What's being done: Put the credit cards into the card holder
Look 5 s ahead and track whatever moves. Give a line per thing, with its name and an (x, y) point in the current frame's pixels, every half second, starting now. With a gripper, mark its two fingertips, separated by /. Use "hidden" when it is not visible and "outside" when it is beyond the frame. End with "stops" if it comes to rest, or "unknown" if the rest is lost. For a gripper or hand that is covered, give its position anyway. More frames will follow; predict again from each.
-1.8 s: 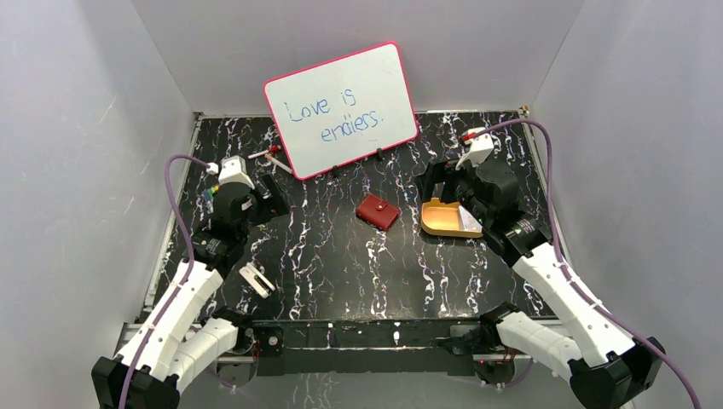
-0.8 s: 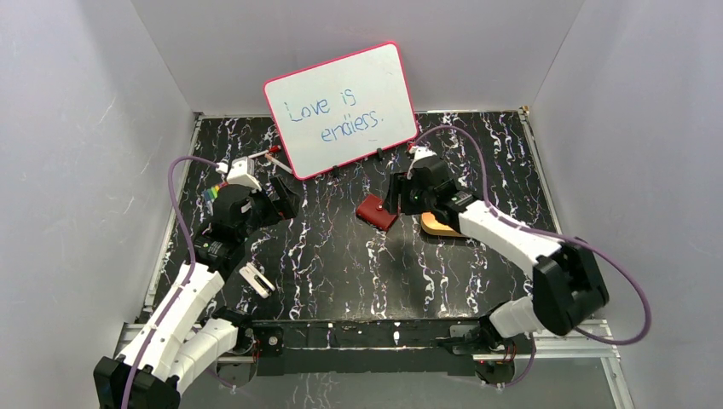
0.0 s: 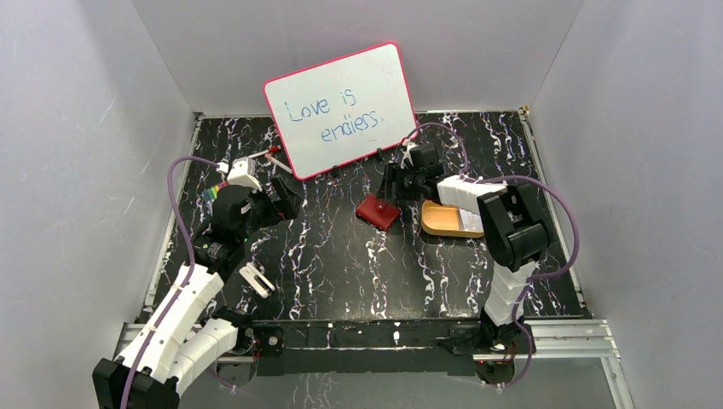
red card holder: (377, 212) (373, 228) (370, 240) stops
robot's left gripper: (270, 203)/(301, 196) (271, 203)/(301, 196) (275, 204)/(305, 198) (276, 206)/(306, 199) (276, 206)/(306, 199) (276, 206)/(306, 199) (276, 206)/(306, 199) (276, 206)/(306, 199) (276, 206)/(306, 199) (276, 206)/(306, 200) (325, 233)/(346, 226)
robot's right gripper: (377, 197)/(394, 197) (372, 215)/(385, 214) (373, 240)/(391, 237) (370, 237)/(383, 231) (367, 234)/(380, 227) (370, 236)/(379, 230) (369, 238)/(380, 231) (371, 240)/(380, 234) (372, 240)/(377, 237) stops

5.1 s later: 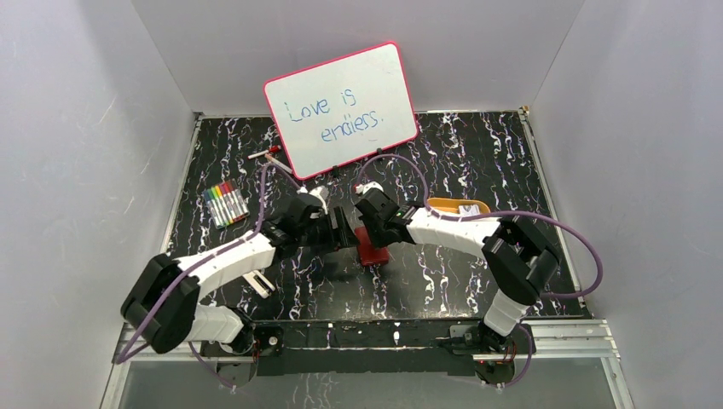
robot's left gripper: (337, 247)/(358, 241) (366, 245)/(368, 244) (368, 248)/(370, 247) (366, 248)/(369, 246) (338, 237)/(356, 229) (319, 247)/(338, 240) (320, 247)/(338, 241) (313, 246)/(332, 239) (306, 250)/(323, 242) stops
robot's right gripper: (377, 241)/(377, 241) (375, 243)/(375, 243) (377, 241)/(377, 241) (393, 240)/(393, 240) (374, 231)/(374, 231) (378, 231)/(378, 231) (401, 244)/(421, 241) (352, 236)/(380, 228) (355, 244)/(383, 237) (354, 245)/(382, 239) (357, 244)/(378, 240)

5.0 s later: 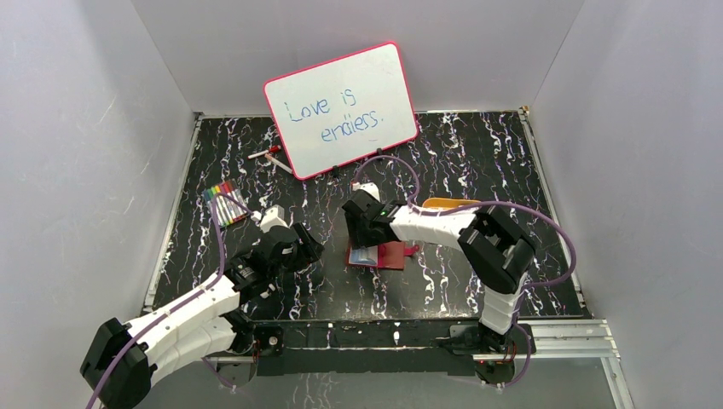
robot's left gripper: (304, 254)/(322, 246) (314, 255)/(330, 248) (363, 249)/(364, 248) (365, 259)/(366, 258) (366, 256)/(367, 255) (366, 255)/(368, 255) (375, 254)/(377, 253) (393, 256)/(397, 256) (381, 247)/(397, 245) (332, 242)/(350, 238) (315, 238)/(332, 234)
robot's right gripper: (358, 244)/(377, 240) (373, 250)/(381, 248) (376, 252)/(385, 250) (378, 252)/(386, 251) (386, 251)/(402, 248) (374, 240)/(393, 235) (378, 234)/(397, 230) (390, 236)/(410, 233) (392, 244)/(413, 240) (397, 239)/(418, 240) (438, 201)/(460, 206)

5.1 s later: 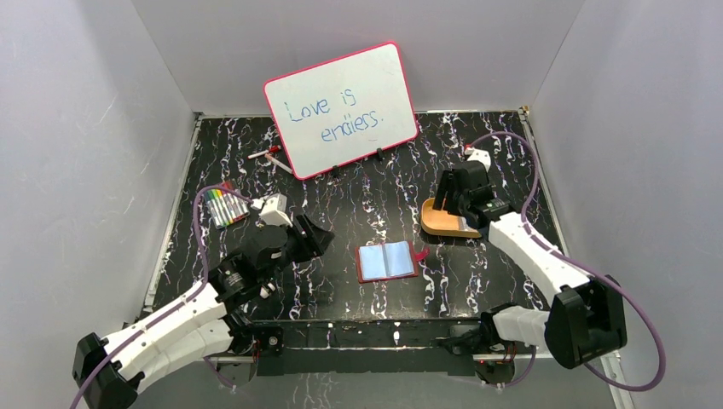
robot's left gripper: (315, 238)/(332, 233) (325, 241)/(343, 237) (331, 242)/(349, 239) (331, 243)/(349, 240) (331, 243)/(349, 240) (331, 243)/(349, 240) (332, 244)/(350, 241) (332, 244)/(350, 241) (332, 244)/(350, 241) (336, 239)/(354, 236) (344, 236)/(361, 232)
robot's right gripper: (439, 200)/(462, 205) (458, 205)/(484, 212) (454, 212)/(480, 218) (458, 212)/(483, 218) (462, 213)/(481, 217) (461, 211)/(484, 216) (461, 211)/(485, 216) (463, 214)/(482, 218) (466, 210)/(485, 214) stops

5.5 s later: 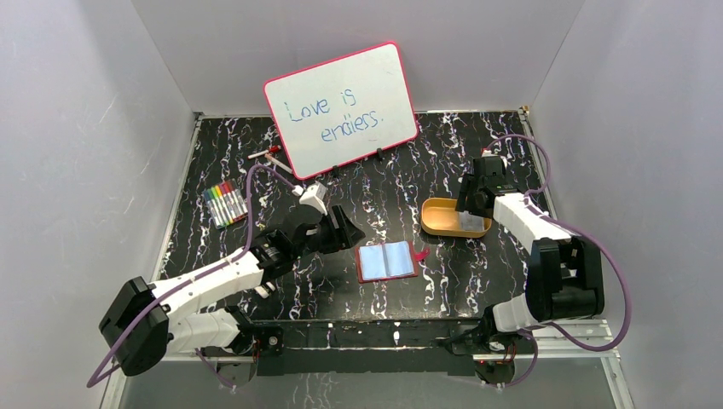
silver credit card: (470, 218) (470, 218) (470, 218) (470, 218) (469, 218) (467, 218) (447, 218) stops
robot's right gripper: (463, 208)/(485, 213) (457, 211)/(479, 214) (459, 216)/(475, 217) (463, 216)/(468, 216) (465, 211)/(465, 211) (466, 208)/(466, 208) (470, 207)/(470, 207) (442, 204)/(459, 206) (450, 212)/(475, 213) (459, 221)/(473, 221) (464, 218)/(466, 218)

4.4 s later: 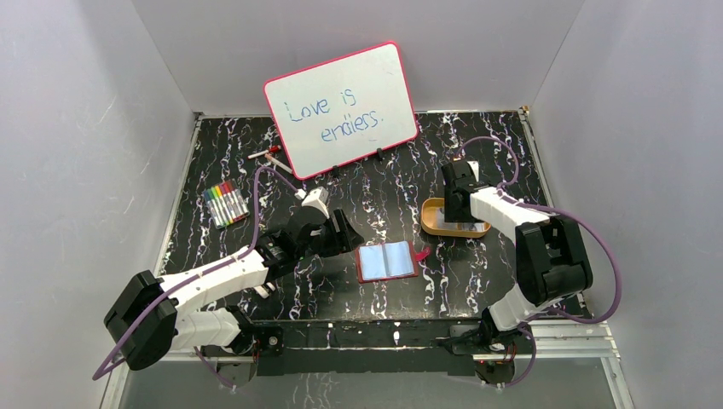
silver credit card: (468, 219) (466, 219) (465, 219) (464, 219) (463, 218) (463, 218) (463, 214) (456, 188) (396, 177) (395, 168) (378, 178)
robot's left gripper: (344, 243)/(362, 239) (345, 243)/(363, 239) (345, 243)/(363, 239) (346, 243)/(363, 239) (347, 242)/(364, 238) (347, 242)/(365, 238) (347, 242)/(364, 238) (342, 231)/(360, 227) (314, 196)/(333, 186) (346, 182)/(347, 162) (355, 163)/(352, 143)
robot's right gripper: (456, 220)/(474, 220) (464, 218)/(467, 218) (464, 217)/(466, 217) (467, 214)/(467, 214) (473, 213)/(473, 213) (474, 214)/(474, 214) (477, 213)/(477, 213) (477, 190)/(477, 190) (399, 183)/(399, 183) (403, 178)/(403, 178) (384, 187)/(384, 187)

